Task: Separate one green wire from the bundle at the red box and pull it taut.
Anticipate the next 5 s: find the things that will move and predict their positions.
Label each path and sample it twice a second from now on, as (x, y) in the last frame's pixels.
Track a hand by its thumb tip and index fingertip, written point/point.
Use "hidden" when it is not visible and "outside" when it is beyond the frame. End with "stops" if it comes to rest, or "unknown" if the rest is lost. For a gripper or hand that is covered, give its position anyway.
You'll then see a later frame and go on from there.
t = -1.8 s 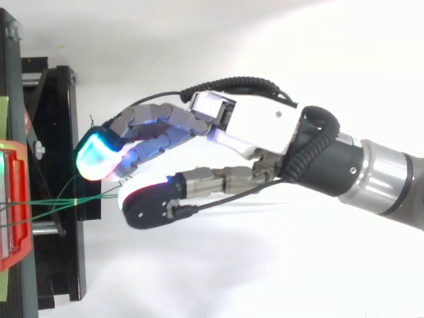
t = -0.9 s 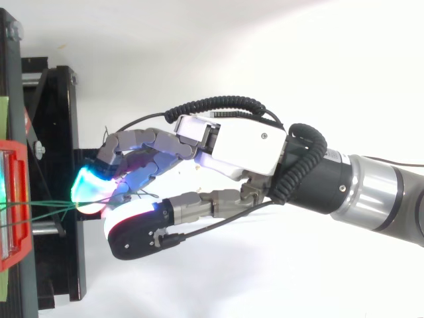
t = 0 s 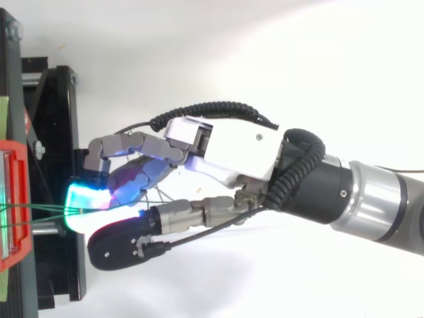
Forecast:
green wire: (93, 209) (91, 198) (90, 187) (91, 185) (92, 185) (95, 192) (93, 198) (94, 204) (96, 209) (99, 217) (101, 225)
green wire: (83, 211) (82, 201) (81, 191) (82, 190) (83, 191) (84, 197) (83, 205) (84, 211) (86, 217) (89, 224) (91, 231)
green wire: (81, 213) (80, 203) (78, 193) (80, 191) (80, 193) (82, 200) (81, 208) (82, 214) (83, 220) (87, 227) (88, 233)
five-fingered robot hand: (89, 236)/(83, 229) (85, 220)/(76, 217) (80, 204)/(70, 205) (81, 209)/(70, 204) (81, 212)/(75, 207) (85, 218)/(77, 212) (87, 215)/(83, 217) (86, 216)/(86, 220) (83, 220)/(89, 223) (96, 233)/(98, 230) (97, 241)/(99, 238)

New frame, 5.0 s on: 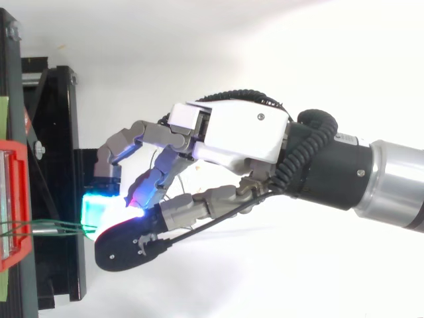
green wire: (101, 225) (110, 227) (119, 228) (121, 232) (119, 229) (118, 224) (119, 222) (119, 221) (125, 221) (133, 221) (141, 216)
green wire: (91, 231) (95, 234) (99, 237) (100, 241) (99, 244) (98, 245) (97, 245) (96, 244) (99, 243) (103, 242) (105, 237)
green wire: (88, 233) (92, 236) (96, 240) (97, 243) (96, 246) (95, 246) (94, 246) (94, 245) (96, 245) (100, 246) (106, 243)
five-fingered robot hand: (97, 241)/(99, 238) (103, 236)/(106, 237) (109, 231)/(113, 236) (114, 247)/(109, 239) (110, 249)/(102, 241) (105, 243)/(99, 241) (103, 244)/(97, 240) (97, 236)/(94, 239) (122, 233)/(119, 238) (155, 231)/(151, 236) (194, 223)/(188, 229)

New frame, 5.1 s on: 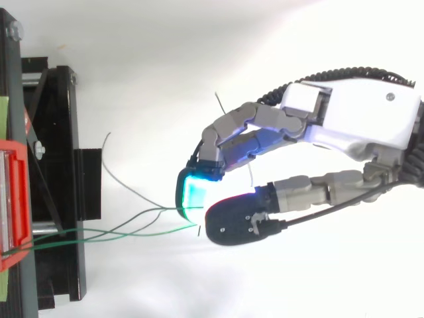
green wire: (143, 212) (141, 217) (138, 215) (134, 207) (131, 205) (131, 203) (132, 199) (131, 194) (132, 185) (134, 173) (135, 169)
green wire: (103, 232) (102, 234) (97, 235) (91, 233) (90, 229) (89, 231) (89, 234) (89, 232) (89, 226) (88, 218) (87, 213)
green wire: (108, 239) (105, 238) (99, 238) (93, 235) (92, 230) (91, 234) (91, 235) (91, 234) (92, 229) (92, 222) (91, 217)
five-fingered robot hand: (207, 217)/(199, 222) (195, 230)/(182, 232) (181, 232)/(165, 234) (166, 222)/(150, 228) (157, 226)/(141, 230) (159, 237)/(141, 232) (158, 240)/(142, 235) (151, 227)/(138, 229) (149, 202)/(141, 219) (150, 172)/(146, 207) (152, 176)/(149, 204)

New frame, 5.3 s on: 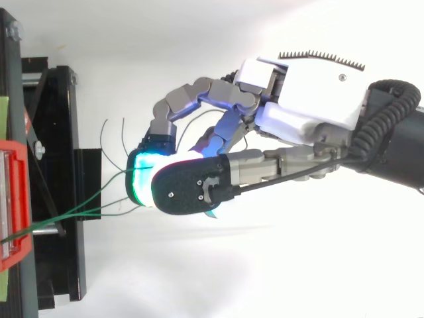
green wire: (135, 169) (136, 168) (134, 151) (133, 136) (134, 140) (134, 144) (138, 146) (140, 148) stops
green wire: (87, 211) (86, 213) (86, 201) (87, 189) (86, 191) (85, 192) (86, 192) (88, 191) (90, 191) stops
green wire: (91, 215) (90, 217) (90, 204) (90, 192) (88, 193) (87, 195) (88, 194) stops
five-fingered robot hand: (154, 182)/(151, 204) (159, 196)/(148, 202) (161, 177)/(151, 183) (161, 157)/(155, 166) (159, 153)/(155, 170) (156, 149)/(156, 174) (163, 148)/(163, 173) (169, 148)/(167, 172) (170, 150)/(167, 174) stops

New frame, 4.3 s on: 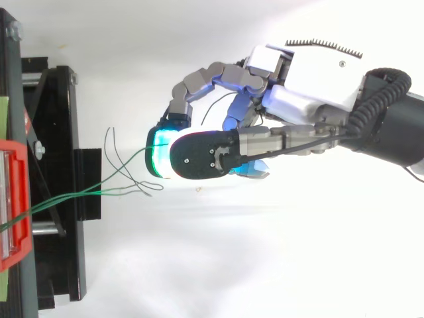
green wire: (140, 150) (140, 150) (140, 150) (140, 150) (144, 149) (164, 144) (169, 142) (172, 142) stops
green wire: (92, 191) (92, 191) (91, 191) (91, 191) (93, 190) (99, 189) (96, 188) (98, 187) stops
green wire: (91, 194) (91, 194) (90, 193) (90, 193) (92, 192) (98, 190) (95, 189) (97, 189) stops
five-fingered robot hand: (171, 151)/(167, 175) (171, 151)/(167, 175) (171, 152)/(167, 175) (171, 151)/(167, 175) (176, 152)/(172, 172) (200, 157)/(195, 158) (207, 161)/(201, 156) (206, 139)/(204, 155) (207, 142)/(207, 156) (209, 137)/(207, 152) (212, 140)/(207, 151)

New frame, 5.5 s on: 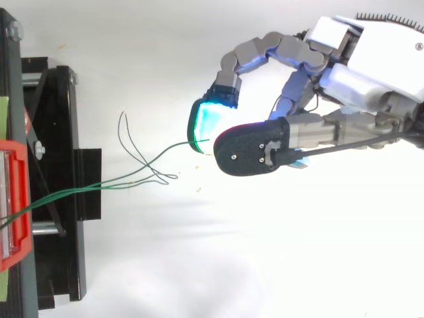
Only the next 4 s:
green wire: (173, 145) (174, 152) (176, 156) (175, 162) (174, 167) stops
green wire: (99, 187) (99, 190) (101, 191) (99, 194) stops
green wire: (97, 189) (98, 191) (99, 193) (98, 195) stops
five-fingered robot hand: (215, 146)/(209, 152) (216, 155)/(210, 158) (217, 157)/(213, 160) (216, 166)/(212, 167) (215, 172)/(212, 172) stops

